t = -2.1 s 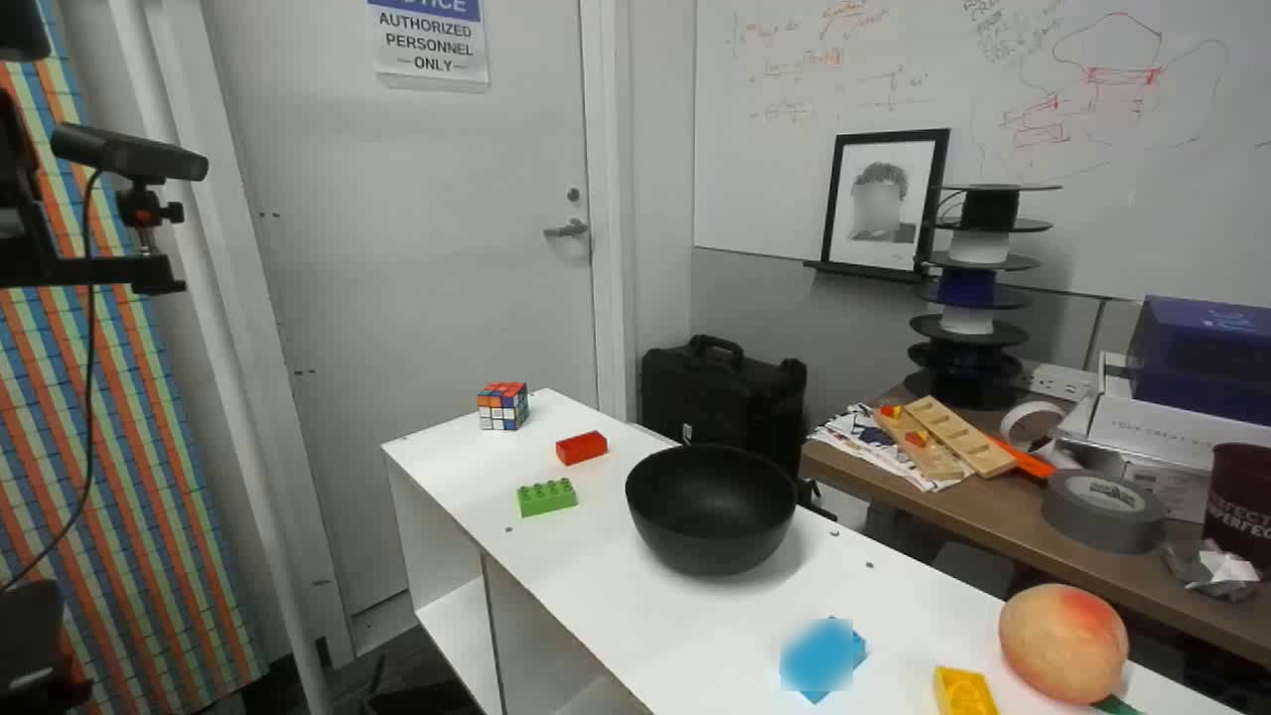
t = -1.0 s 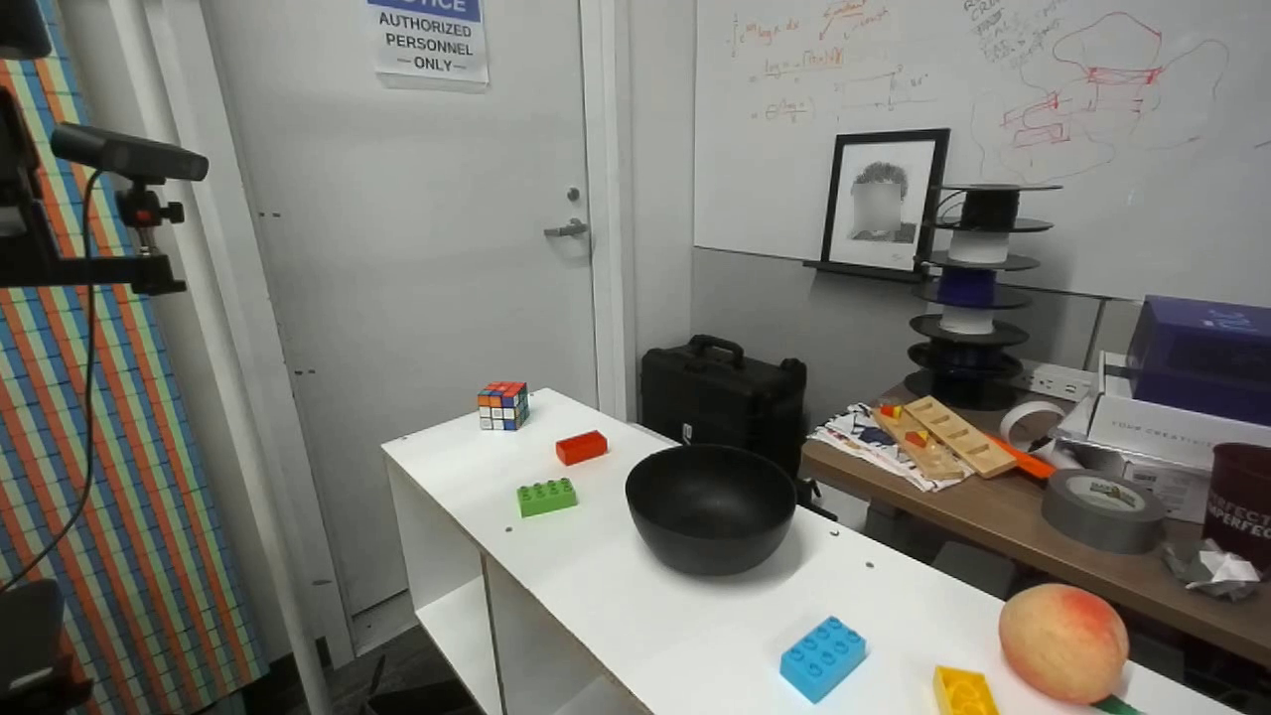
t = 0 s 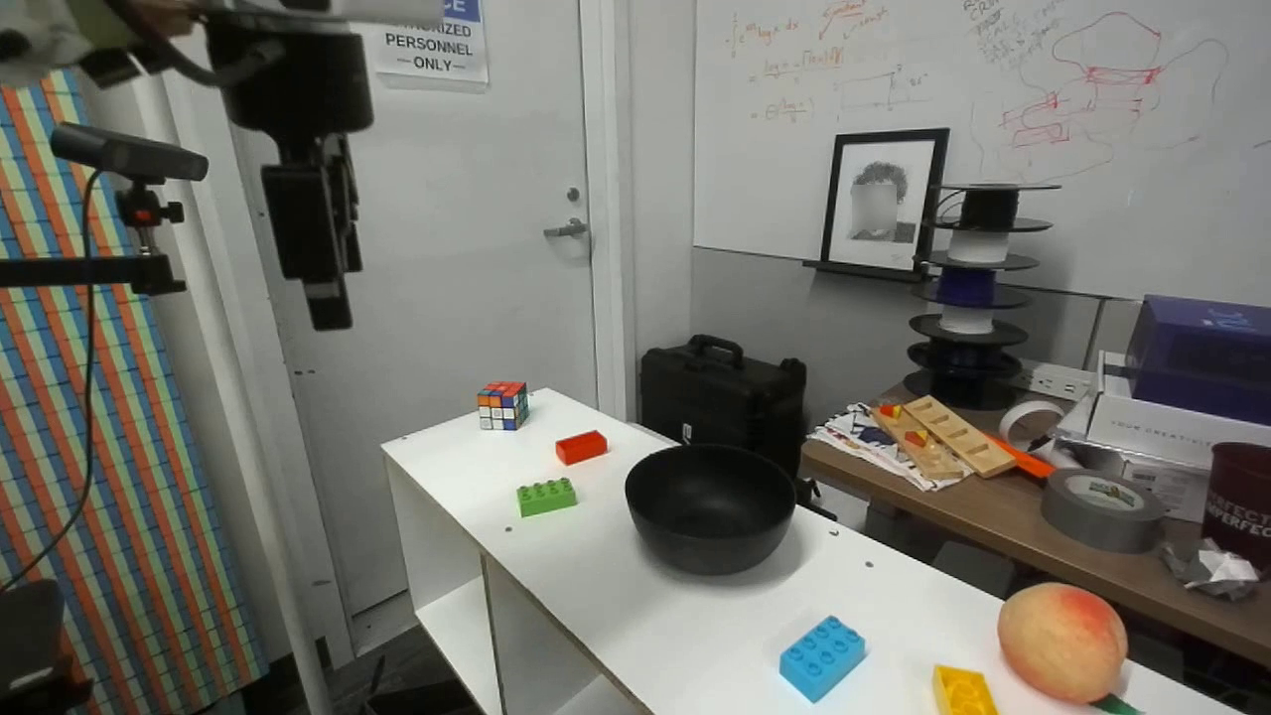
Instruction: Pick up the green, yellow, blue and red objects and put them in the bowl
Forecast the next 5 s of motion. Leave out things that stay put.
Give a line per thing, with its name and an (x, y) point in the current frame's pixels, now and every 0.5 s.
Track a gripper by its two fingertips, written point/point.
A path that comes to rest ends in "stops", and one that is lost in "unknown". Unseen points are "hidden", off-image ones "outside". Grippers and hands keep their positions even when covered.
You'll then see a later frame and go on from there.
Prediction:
green toy brick: (546, 496) (546, 496) (546, 496) (546, 496) (546, 496) (546, 496) (546, 496) (546, 492) (542, 473) (596, 431) (682, 409)
gripper: (338, 325)/(348, 274) (443, 427)/(454, 372) (496, 492)/(503, 446) (553, 518)/(541, 490) (561, 477)/(546, 454) (561, 501)/(550, 470) (549, 504)/(539, 470) (544, 507)/(537, 486) (537, 484)/(536, 470) (575, 438)/(580, 419) (692, 421)/(699, 398)

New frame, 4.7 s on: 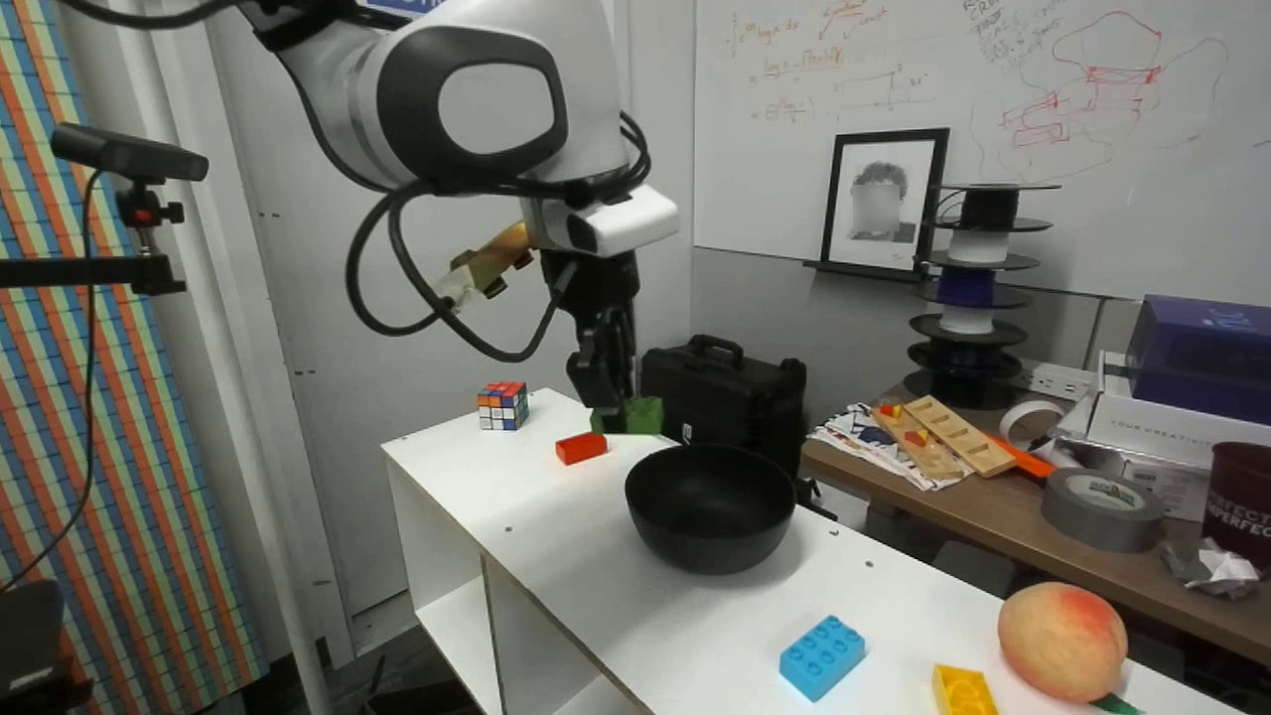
green toy brick: (628, 415) (709, 406) (712, 492) (705, 521) stops
gripper: (619, 429)/(626, 408) (705, 418)/(712, 396) (700, 443)/(710, 415) (632, 421)/(643, 379) (570, 453)/(564, 423) (590, 449)/(563, 438) (614, 420)/(583, 416) (606, 437)/(582, 421) (597, 450)/(576, 431) (588, 453)/(579, 442) (583, 449)/(579, 439)

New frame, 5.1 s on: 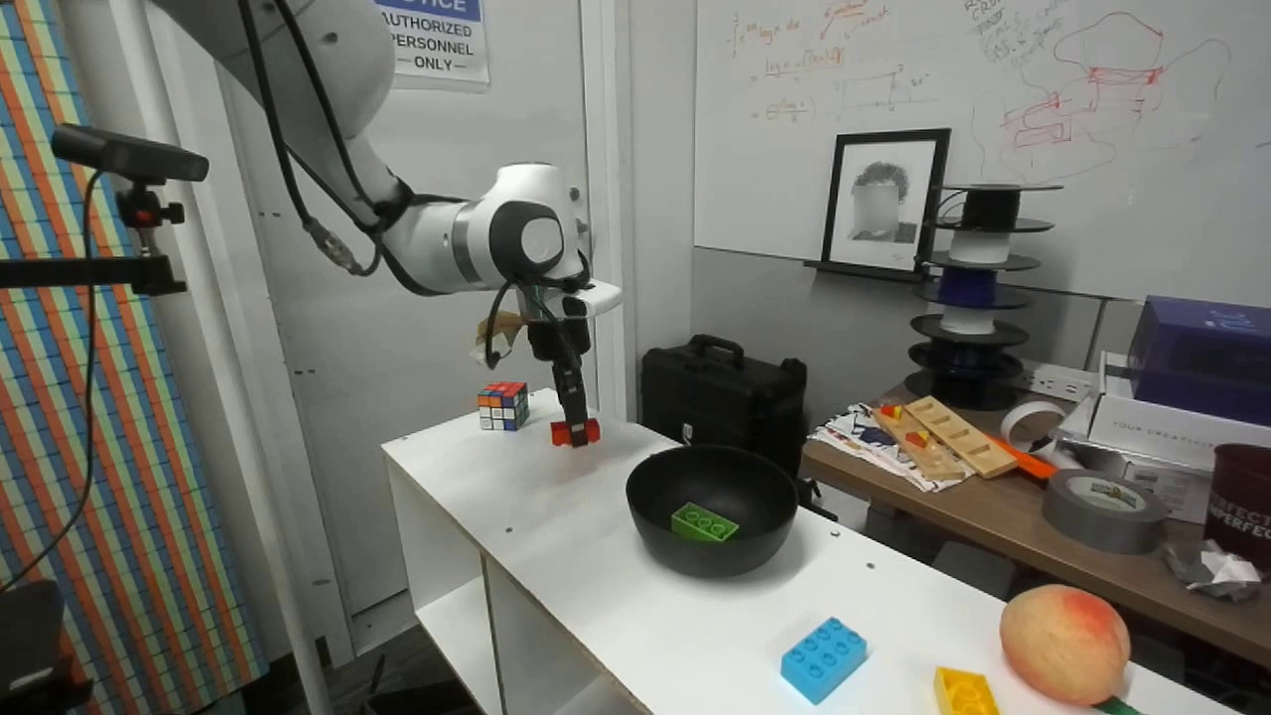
red toy brick: (574, 431) (617, 390) (723, 455) (728, 522) (723, 526) stops
gripper: (582, 444)/(578, 434) (618, 400)/(621, 387) (727, 474)/(731, 455) (724, 432)/(735, 386) (684, 447)/(699, 390) (630, 466)/(647, 404) (630, 480)/(648, 417) (693, 492)/(690, 428) (935, 533)/(853, 458) (888, 629)/(804, 546) (916, 694)/(818, 598)

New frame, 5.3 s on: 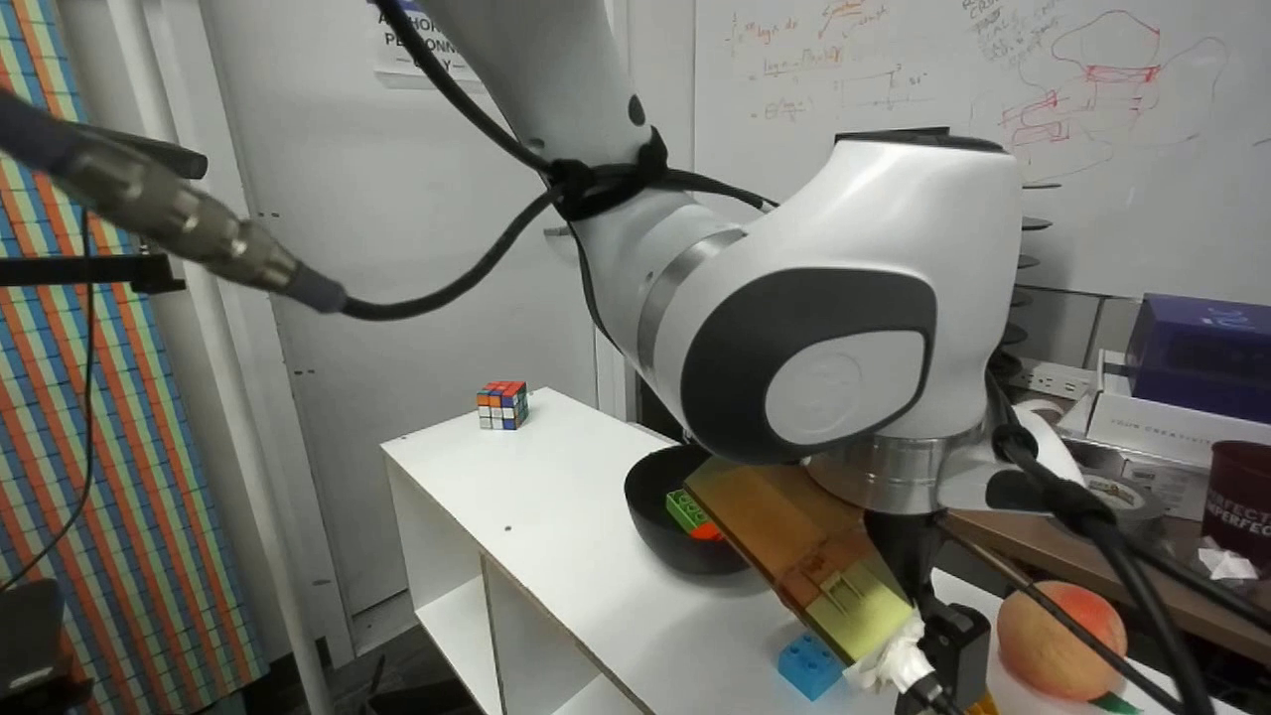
blue toy brick: (822, 657) (821, 657) (821, 657) (821, 638) (822, 542) (756, 416) (745, 510) (745, 528) stops
gripper: (904, 710)/(808, 611) (877, 689)/(793, 599) (834, 673)/(794, 630) (847, 681)/(813, 644) (847, 567)/(816, 534) (774, 427)/(754, 401) (759, 494)/(735, 458) (818, 508)/(775, 438) (960, 539)/(926, 444) (1034, 648)/(980, 526) (1035, 603)/(931, 501)

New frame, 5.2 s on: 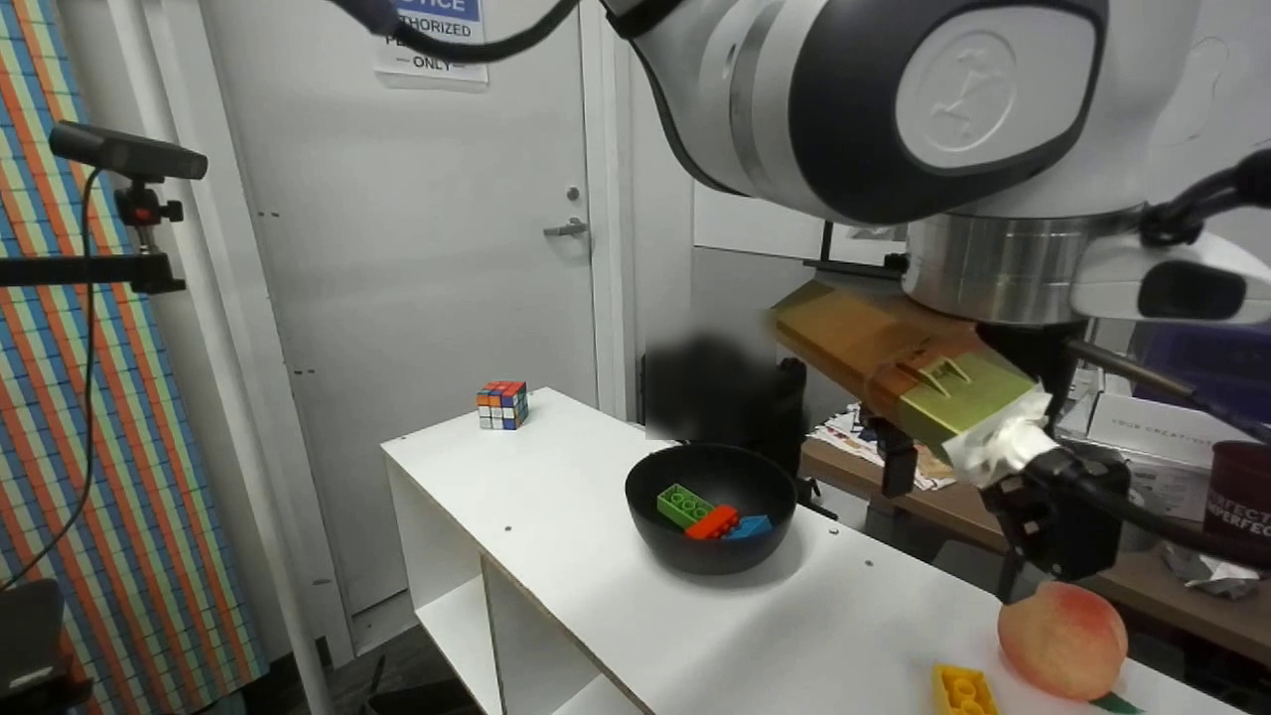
yellow toy brick: (965, 697) (965, 697) (965, 697) (965, 697) (965, 697) (965, 697) (965, 697) (945, 695) (882, 680) (813, 609) (767, 521)
gripper: (1012, 599)/(900, 503) (1134, 708)/(936, 585) outside/(978, 654) outside/(1000, 651) outside/(1006, 646) (1085, 713)/(921, 653) outside outside outside (850, 650)/(798, 651) (800, 533)/(752, 543)

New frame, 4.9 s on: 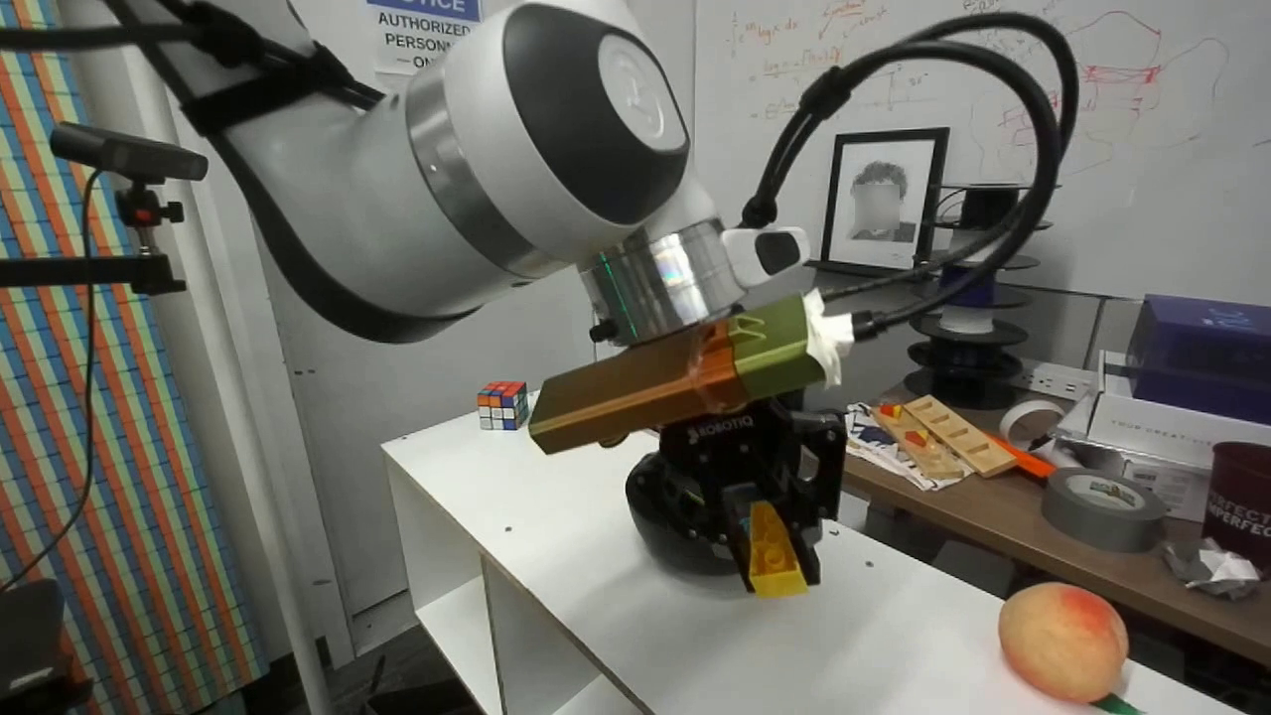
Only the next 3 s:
yellow toy brick: (773, 550) (752, 440) (720, 464) (687, 496) stops
gripper: (809, 579)/(758, 586) (782, 449)/(742, 462) (720, 500)/(687, 505) (740, 498)/(669, 516) (712, 445)/(632, 475) (687, 376)/(610, 406) (666, 380)/(591, 409)

